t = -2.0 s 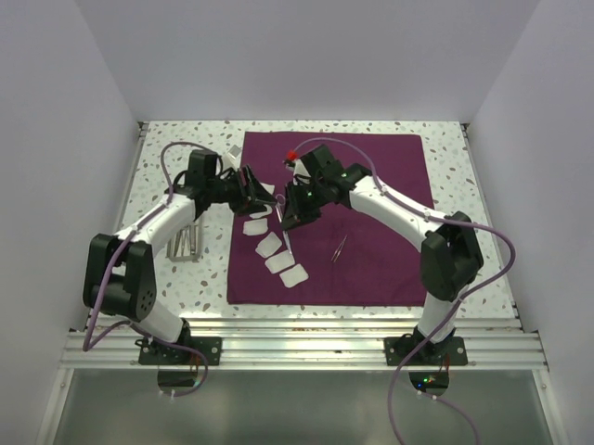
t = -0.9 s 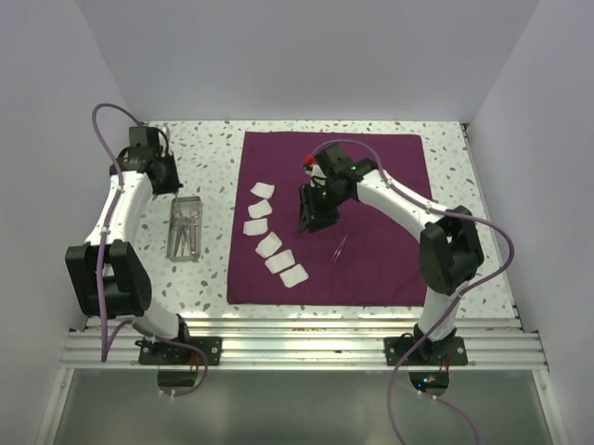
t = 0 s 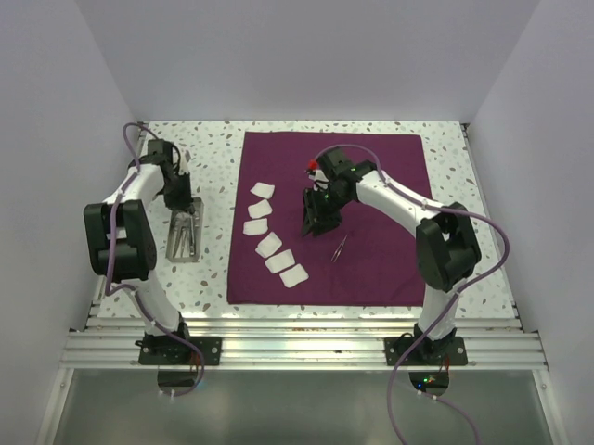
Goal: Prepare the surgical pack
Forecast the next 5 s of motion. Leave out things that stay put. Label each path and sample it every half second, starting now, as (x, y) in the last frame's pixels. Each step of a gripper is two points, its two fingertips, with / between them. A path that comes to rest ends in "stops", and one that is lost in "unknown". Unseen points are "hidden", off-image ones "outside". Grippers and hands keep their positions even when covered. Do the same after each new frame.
steel tweezers: (339, 248) (339, 248) (339, 248) (339, 248) (338, 248) (326, 235) (307, 217) (287, 214) (221, 219) (181, 234) (180, 240)
robot's left gripper: (192, 211)/(194, 211) (184, 212)/(196, 210) (188, 199)/(201, 195) (211, 209)/(224, 206) (217, 207)/(229, 205) (246, 211)/(259, 208) (296, 221)/(306, 219) (305, 224)/(305, 224) (203, 215)/(203, 215) (178, 234)/(178, 234) (168, 242)/(180, 242)
robot's right gripper: (303, 235)/(313, 235) (322, 242)/(332, 242) (341, 245)/(351, 246) (338, 247)/(347, 248) (336, 246)/(342, 247) (339, 242)/(339, 242) (305, 216)/(305, 216) (302, 215)/(302, 215) (318, 221)/(330, 223) (315, 231)/(326, 234) (302, 246)/(313, 249)

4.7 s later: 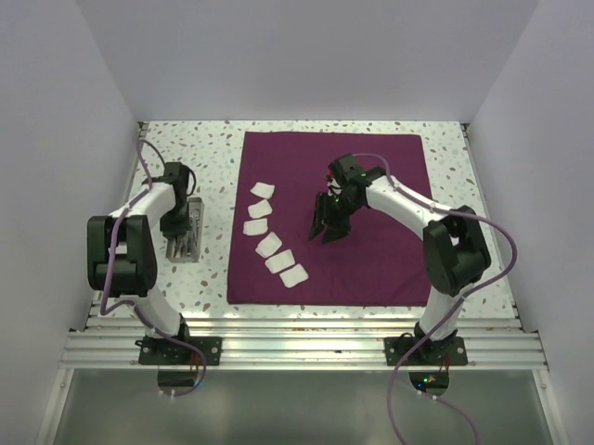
white gauze pad: (294, 275) (294, 275) (294, 275) (294, 276) (288, 268) (278, 255) (279, 264) stops
robot's left gripper: (173, 240)/(176, 240) (169, 237)/(185, 236) (203, 231)/(218, 228) (209, 233)/(223, 230) (209, 233)/(224, 230) (210, 233)/(225, 230) (211, 232)/(226, 230) stops
robot's right gripper: (310, 238)/(321, 242) (302, 256)/(314, 258) (299, 268)/(309, 266) (293, 273)/(301, 272) (298, 272)/(298, 272) (275, 248)/(275, 248) (277, 260)/(277, 260) (285, 256)/(287, 255) (287, 260)/(296, 258) (286, 260)/(295, 258) (283, 260)/(288, 260)

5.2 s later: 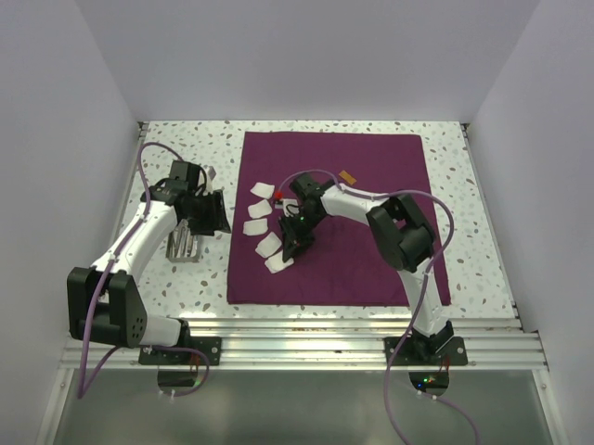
white gauze pad: (278, 262) (272, 245) (267, 242) (267, 246) (267, 247) (267, 246) (267, 245) (267, 245) (266, 245) (270, 249) (276, 258)
white gauze pad: (279, 261) (272, 245) (267, 242) (267, 246) (267, 247) (267, 246) (267, 245) (267, 245) (266, 245) (270, 249) (276, 258)
white gauze pad: (268, 245) (268, 245) (268, 245) (268, 245) (268, 245) (268, 245) (268, 245) (268, 245) (266, 245) (271, 249) (277, 259)
robot's left gripper: (215, 233)/(230, 230) (215, 233)/(230, 230) (215, 233)/(230, 230) (215, 233)/(230, 230) (215, 233)/(231, 230) (216, 233)/(231, 231) (217, 233)/(232, 231) (217, 233)/(232, 231) (217, 233)/(232, 231) (220, 233)/(235, 230) (256, 234)/(269, 234)
robot's right gripper: (284, 260)/(286, 260) (278, 245)/(278, 245) (269, 238)/(269, 238) (269, 247)/(269, 247) (270, 244)/(270, 244) (269, 239)/(272, 239) (271, 242)/(280, 239) (273, 244)/(283, 241) (269, 247)/(276, 246) (272, 247)/(272, 247) (285, 257)/(285, 257)

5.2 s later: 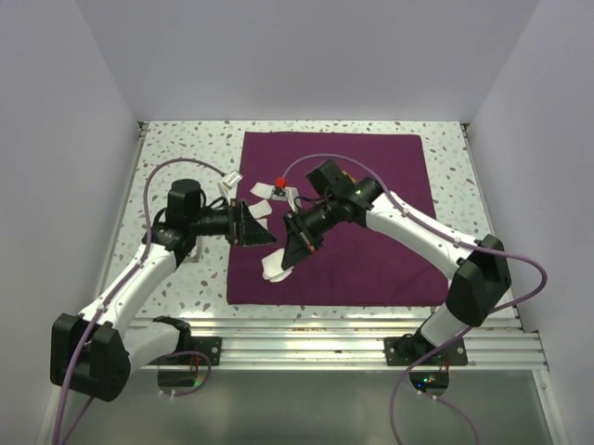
white gauze pad: (276, 265) (279, 271) (280, 273) (259, 253) (229, 232) (210, 231) (190, 230) (188, 236) stops
white gauze pad: (276, 265) (279, 271) (280, 273) (259, 253) (229, 232) (210, 231) (190, 230) (188, 236) stops
white gauze pad: (277, 267) (280, 273) (280, 274) (259, 253) (229, 232) (210, 231) (190, 230) (188, 236) stops
robot's left gripper: (268, 236)/(276, 239) (283, 253)/(283, 260) (282, 267)/(281, 269) (277, 251)/(277, 251) (209, 221)/(209, 221) (190, 200)/(190, 200) (192, 223)/(192, 223) (186, 236)/(193, 233) (177, 233)/(190, 227) (179, 238)/(193, 231) (196, 232)/(210, 226)
robot's right gripper: (283, 266)/(284, 266) (285, 271)/(285, 271) (287, 272)/(287, 272) (295, 248)/(307, 244) (326, 235)/(341, 235) (326, 242)/(341, 241) (320, 242)/(334, 242) (312, 238)/(325, 239) (286, 225)/(299, 229) (265, 227)/(278, 231) (261, 225)/(272, 227)

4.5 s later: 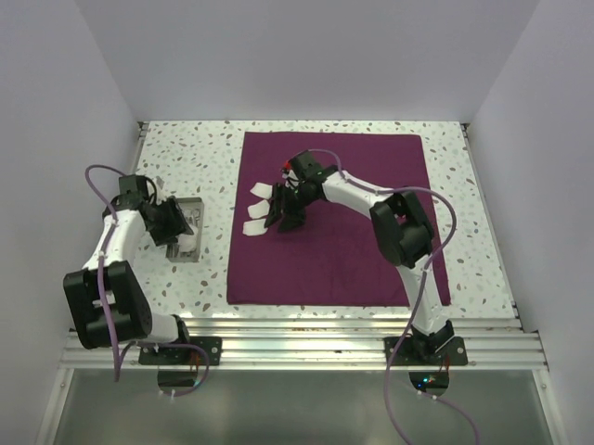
white gauze pad: (255, 227) (255, 227) (254, 227) (253, 227) (249, 216) (253, 212) stops
robot's left gripper: (179, 239)/(192, 232) (196, 232)/(209, 226) (198, 231)/(211, 225) (198, 232)/(212, 227) (199, 236)/(212, 230) (199, 236)/(212, 230) (199, 237)/(213, 232) stops
robot's right gripper: (266, 226)/(279, 230) (261, 225)/(272, 228) (259, 224)/(265, 225) (258, 222)/(258, 222) (252, 212)/(252, 212) (249, 203)/(249, 203) (261, 201)/(261, 201) (262, 206)/(268, 205) (266, 207)/(274, 205) (261, 208)/(270, 207) (259, 211)/(263, 210)

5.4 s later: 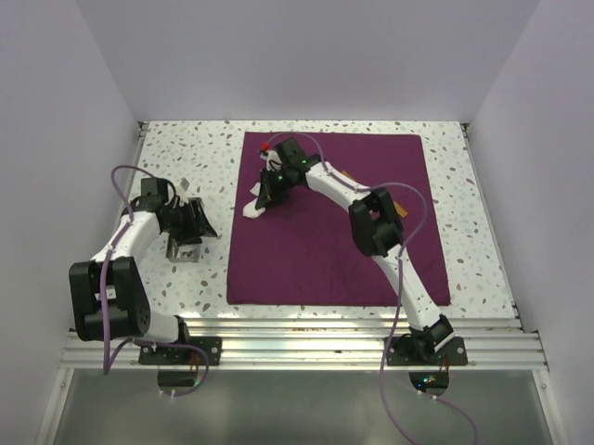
white gauze pad: (253, 210) (250, 178) (253, 173) (258, 185) (259, 188) (260, 189) (261, 189) (260, 189) (261, 193) (281, 217) (305, 263)
white gauze pad: (253, 210) (250, 178) (253, 173) (258, 185) (259, 188) (260, 189) (261, 189) (260, 189) (261, 193) (281, 217) (305, 263)
white gauze pad: (263, 190) (263, 190) (263, 190) (263, 190) (263, 190) (263, 190) (263, 190) (262, 191) (261, 194) (282, 218) (306, 264)
robot's left gripper: (202, 240)/(216, 234) (202, 241)/(216, 235) (203, 241)/(216, 235) (203, 240)/(217, 234) (204, 240)/(217, 234) (204, 240)/(217, 234) (204, 240)/(217, 234) (205, 240)/(218, 234) (206, 240)/(219, 234) (228, 221)/(239, 217) (284, 229)/(287, 237)
robot's right gripper: (257, 208)/(257, 208) (254, 178)/(254, 178) (258, 172)/(258, 172) (262, 185)/(262, 185) (261, 191)/(263, 192) (263, 183)/(272, 186) (261, 186)/(277, 192) (260, 187)/(273, 193) (262, 191)/(263, 191) (287, 208)/(287, 208) (308, 263)/(308, 263)

